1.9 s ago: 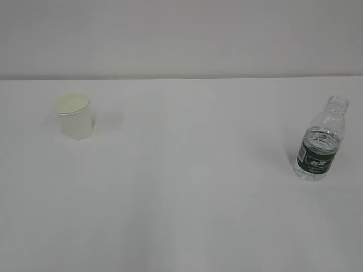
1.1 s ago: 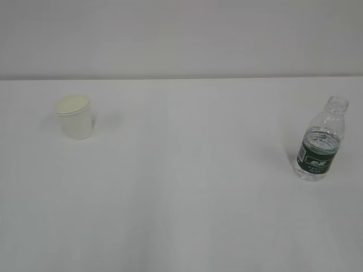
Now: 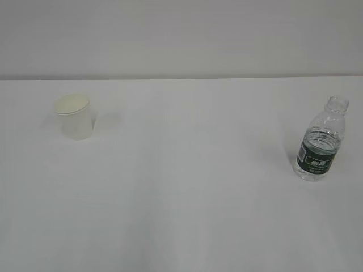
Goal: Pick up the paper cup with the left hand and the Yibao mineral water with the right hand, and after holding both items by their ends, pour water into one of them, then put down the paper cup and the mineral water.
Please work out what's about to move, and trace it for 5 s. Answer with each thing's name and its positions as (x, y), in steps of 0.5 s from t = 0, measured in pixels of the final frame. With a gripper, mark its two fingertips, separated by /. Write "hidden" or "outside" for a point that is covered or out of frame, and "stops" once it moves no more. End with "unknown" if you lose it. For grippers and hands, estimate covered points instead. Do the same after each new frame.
robot's left gripper: outside outside outside outside outside outside outside outside outside/(12, 66) (29, 83)/(51, 89) (32, 80)/(51, 85)
robot's right gripper: outside outside outside outside outside outside outside outside outside outside (351, 85)/outside

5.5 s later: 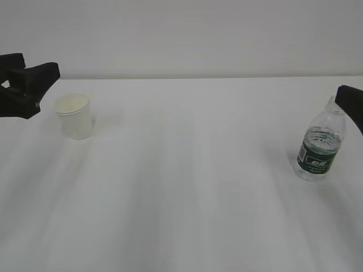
robot's left gripper: (26, 59)/(55, 66) (32, 60)/(63, 67) (31, 55)/(62, 63) (32, 55)/(63, 63) (32, 55)/(63, 63) (33, 55)/(64, 64) (33, 55)/(63, 63) (33, 55)/(63, 63) (32, 52)/(63, 60) stops
robot's right gripper: (343, 95)/outside (345, 118)/outside (327, 135)/(357, 136) (329, 140)/(360, 140) (323, 162)/(353, 161) (314, 164)/(343, 163) (309, 161)/(337, 161) (302, 162)/(337, 161) (305, 161)/(340, 160) (300, 159)/(335, 158) (298, 148)/(332, 148)

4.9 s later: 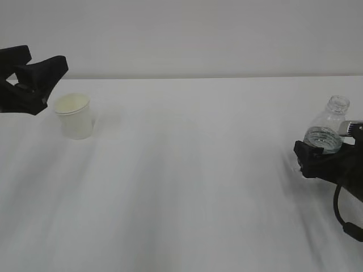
clear water bottle with green label: (321, 141) (321, 141) (322, 141) (323, 141) (322, 141) (322, 141) (321, 142) (323, 141) (329, 138) (337, 134) (339, 137)
robot's left gripper: (32, 51)/(62, 59) (32, 51)/(62, 59) (32, 50)/(62, 59) (32, 49)/(62, 58) (31, 47)/(62, 56) (31, 47)/(62, 56) (31, 47)/(62, 56) (31, 47)/(62, 56) (31, 47)/(62, 56) (32, 50)/(62, 59) (38, 74)/(68, 81)
robot's right gripper: (299, 149)/(334, 148) (297, 151)/(330, 152) (297, 148)/(330, 148) (300, 148)/(328, 148) (301, 148)/(328, 148) (298, 149)/(323, 148) (299, 153)/(324, 149) (300, 154)/(324, 150) (304, 153)/(328, 149) (314, 144)/(339, 139) (315, 148)/(340, 143)

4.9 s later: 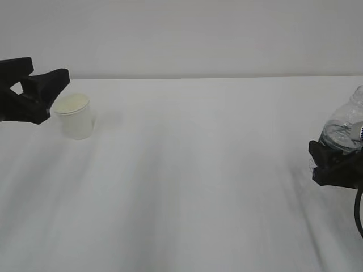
robot's left gripper: (35, 63)/(65, 72) (51, 97)/(80, 100) (55, 129)/(83, 130) (43, 138)/(73, 140) (55, 141)/(82, 143) (66, 133)/(91, 136) (65, 131)/(91, 133) (68, 126)/(93, 128) (68, 122)/(93, 124) (67, 118)/(95, 119) (67, 117)/(96, 118)

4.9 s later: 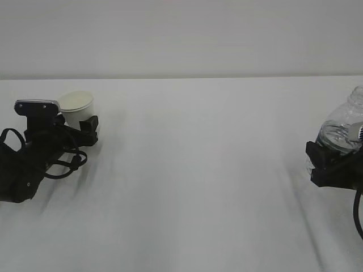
white paper cup: (79, 113) (79, 113) (79, 113) (79, 113) (79, 113) (79, 112) (83, 114) (87, 113) (95, 118) (107, 128) (127, 146)
clear water bottle with green label: (336, 138) (336, 138) (336, 138) (336, 138) (336, 138) (336, 138) (336, 138) (336, 138) (335, 138) (331, 139) (329, 141)
robot's left gripper: (67, 119)/(95, 120) (71, 117)/(98, 118) (71, 112)/(99, 113) (72, 108)/(99, 109) (71, 110)/(98, 110) (74, 110)/(95, 110) (80, 111)/(100, 113) (85, 111)/(105, 115) (99, 117)/(116, 123) (116, 120)/(129, 130) (131, 138)/(141, 151)
robot's right gripper: (312, 149)/(337, 144) (312, 149)/(337, 144) (312, 149)/(337, 144) (312, 149)/(337, 144) (312, 149)/(337, 144) (312, 149)/(337, 144) (312, 149)/(337, 144) (312, 149)/(337, 144) (311, 149)/(336, 144) (307, 150)/(331, 144) (302, 152)/(326, 146)

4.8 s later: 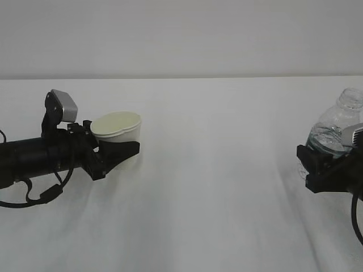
white paper cup: (117, 140) (149, 158) (161, 162) (178, 161) (191, 165) (200, 165) (209, 162) (220, 162) (230, 163) stops
clear water bottle with green label: (329, 141) (329, 141) (329, 135) (327, 132) (332, 127) (343, 117) (351, 110) (355, 106) (357, 104) (353, 110) (349, 114)
robot's left gripper: (125, 134)/(136, 146) (158, 152)/(167, 168) (169, 156)/(178, 173) (183, 146)/(190, 163) (204, 162)/(211, 183) (207, 158)/(214, 179) (216, 158)/(223, 179) (235, 157)/(242, 179) (239, 157)/(245, 181) (239, 157)/(245, 181) (236, 158)/(242, 181)
robot's right gripper: (303, 152)/(326, 145) (302, 153)/(325, 146) (301, 145)/(325, 137) (297, 146)/(320, 136) (301, 144)/(324, 134) (313, 130)/(339, 121) (326, 125)/(353, 116) (332, 120)/(359, 109) (328, 121)/(355, 108) (325, 128)/(350, 111) (327, 133)/(350, 113)

